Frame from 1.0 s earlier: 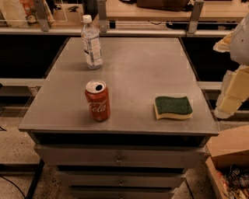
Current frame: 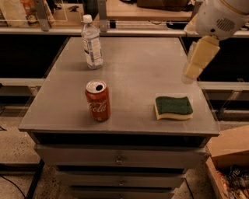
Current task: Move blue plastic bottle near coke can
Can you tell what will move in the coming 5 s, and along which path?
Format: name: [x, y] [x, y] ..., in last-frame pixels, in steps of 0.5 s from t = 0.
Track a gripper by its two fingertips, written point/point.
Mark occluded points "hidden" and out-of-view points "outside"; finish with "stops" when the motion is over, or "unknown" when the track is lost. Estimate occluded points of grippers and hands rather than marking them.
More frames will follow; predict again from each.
clear plastic water bottle: [92, 44] [92, 44] [92, 44] [92, 44] [92, 44] [92, 44] [92, 44] [92, 44] [92, 45] [103, 47] [117, 52]
robot gripper with yellow fingers: [186, 82]/[185, 30] [156, 70]/[158, 26] [130, 65]/[136, 23] [113, 65]/[122, 25] [98, 64]/[111, 25] [88, 60]/[102, 27] [83, 54]/[93, 30] [83, 48]/[87, 37] [84, 47]/[86, 38] [95, 51]/[98, 40] [109, 56]/[112, 43]

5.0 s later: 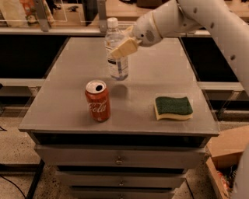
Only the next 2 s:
clear plastic water bottle: [117, 52] [119, 60] [118, 66] [115, 70] [113, 74]
robot gripper with yellow fingers: [109, 56]/[112, 43] [113, 64]/[117, 50] [113, 71]/[116, 55] [110, 75]/[113, 59] [107, 80]/[110, 63]

